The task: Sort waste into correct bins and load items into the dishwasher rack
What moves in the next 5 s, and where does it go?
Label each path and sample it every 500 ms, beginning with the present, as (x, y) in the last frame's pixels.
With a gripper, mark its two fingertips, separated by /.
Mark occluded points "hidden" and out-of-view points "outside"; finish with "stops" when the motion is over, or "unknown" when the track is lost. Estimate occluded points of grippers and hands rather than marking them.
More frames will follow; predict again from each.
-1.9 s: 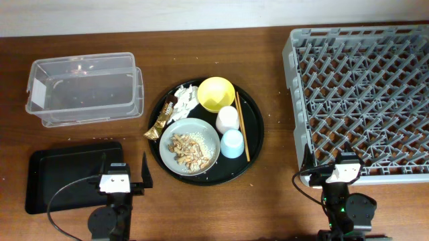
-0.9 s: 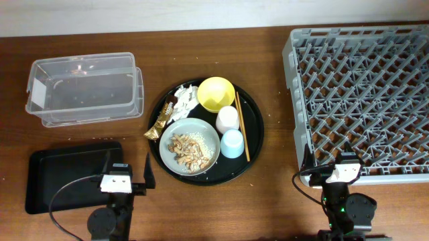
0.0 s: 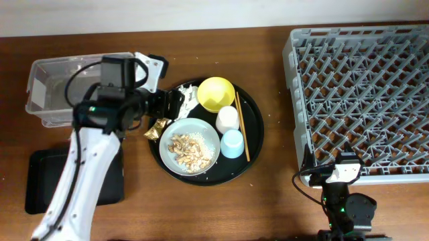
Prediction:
crumpled white napkin: (184, 102) (184, 102) (184, 102) (179, 89) (130, 93) (100, 96) stops
gold wrapper: (161, 120) (161, 120) (161, 120) (161, 120) (161, 120) (161, 120) (161, 117) (151, 103) (103, 77) (102, 82) (101, 88)
robot's left gripper: (149, 87)/(182, 95) (167, 85)/(188, 88) (178, 97)/(188, 98) (175, 67)/(175, 67) (66, 75)/(84, 60) (158, 83)/(181, 82) (160, 106)/(177, 108) (164, 80)/(164, 80) (67, 71)/(92, 48) (26, 101)/(55, 72) (63, 100)/(88, 72)

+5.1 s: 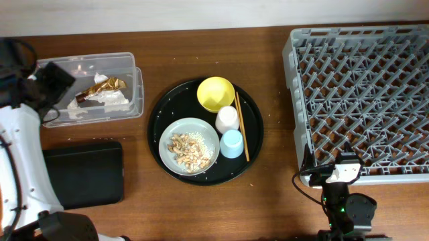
light blue cup: (232, 144) (232, 144) (232, 144) (232, 144) (248, 126) (368, 95) (394, 120) stops
pale pink cup: (227, 120) (227, 120) (227, 120) (227, 120) (227, 120) (227, 120) (227, 120) (227, 120) (231, 115) hidden (422, 106)
robot's left gripper: (44, 109)/(68, 79) (35, 117)/(57, 85) stops
robot's right gripper: (308, 144)/(343, 143) (285, 163)/(296, 146) (239, 123)/(270, 113) (216, 149)/(245, 139) (225, 133)/(243, 128) (420, 84)/outside (339, 59)/(369, 72) (213, 115)/(241, 107) (219, 117)/(236, 113) outside outside

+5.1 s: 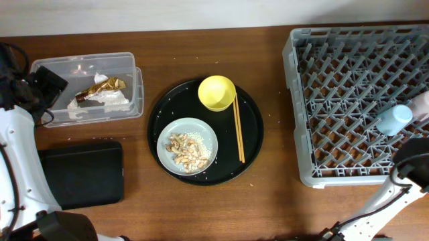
yellow bowl: (217, 93) (217, 93) (219, 91) (247, 82) (324, 77) (331, 86) (338, 95) (341, 104) (343, 112) (346, 114) (346, 115)
robot's right gripper: (427, 65)/outside (194, 82)/(213, 75) (197, 101)/(203, 99) (242, 55)/(243, 55) (321, 70)/(321, 71) (337, 85)/(337, 85) (339, 84)/(339, 84) (379, 108)/(383, 114) (346, 101)/(346, 101) (360, 106)/(360, 106) (351, 111)/(351, 111)

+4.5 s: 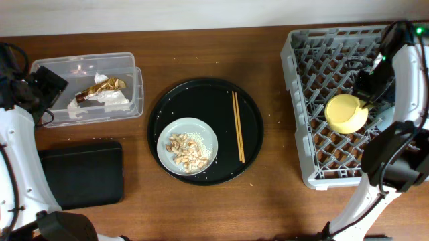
wooden chopstick: (237, 127) (237, 127) (237, 127) (237, 127) (237, 127) (236, 127) (255, 114) (326, 73) hidden hidden hidden
wooden chopstick: (240, 127) (240, 127) (240, 127) (240, 127) (240, 127) (241, 127) (241, 127) (241, 127) (241, 127) (243, 125) (267, 109)
robot's right gripper: (360, 106)/(360, 106) (351, 111)/(351, 111) (326, 86)/(331, 87) (219, 117)/(234, 116) (223, 121)/(237, 121) (224, 123)/(237, 123) (240, 107)/(240, 107) (314, 76)/(317, 77) (231, 102)/(247, 101) (236, 114)/(245, 114) (297, 62)/(297, 62)

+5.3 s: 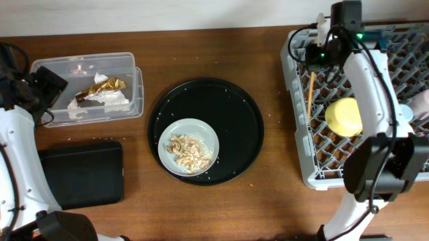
wooden chopstick: (312, 84) (306, 101) stops
grey plate: (188, 147) (188, 147) (188, 147) (188, 147) (188, 147) (188, 147) (173, 140) (116, 138) (72, 155) (78, 154) (89, 150)
food scraps and rice: (189, 152) (189, 152) (189, 152) (189, 152) (189, 152) (189, 152) (174, 146) (119, 145) (76, 166) (79, 176) (82, 180)
robot's left gripper: (35, 117)/(58, 85) (35, 117)/(58, 85) (35, 117)/(58, 85) (150, 103)/(179, 92) (206, 138)/(224, 137) (219, 142)/(229, 142) (214, 146)/(214, 146) (127, 113)/(127, 113) (94, 128)/(94, 128) (81, 121)/(81, 121) (72, 126)/(72, 126)
robot's right gripper: (312, 60)/(317, 59) (231, 92)/(261, 88) (384, 80)/(421, 99) stops

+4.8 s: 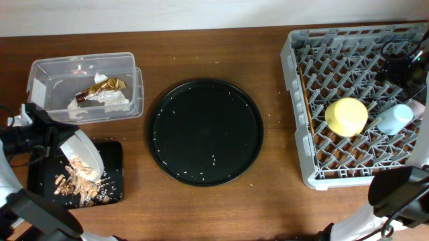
grey plate: (81, 154) (97, 145) (113, 136) (159, 131) (207, 126) (210, 126) (210, 126) (259, 94) (332, 47) (312, 57) (312, 57)
robot's left gripper: (79, 127)/(79, 127) (71, 126)/(71, 126) (91, 118)/(91, 118) (228, 115)/(228, 115) (174, 91)/(208, 87) (60, 119)/(88, 91) stops
robot's right gripper: (384, 80)/(421, 99) (384, 80)/(421, 99) (384, 80)/(421, 99) (384, 80)/(421, 99) (384, 80)/(421, 99) (259, 83)/(288, 86) (224, 123)/(241, 121) (295, 65)/(296, 65) (365, 41)/(365, 41) (307, 49)/(330, 45) (320, 115)/(367, 119)

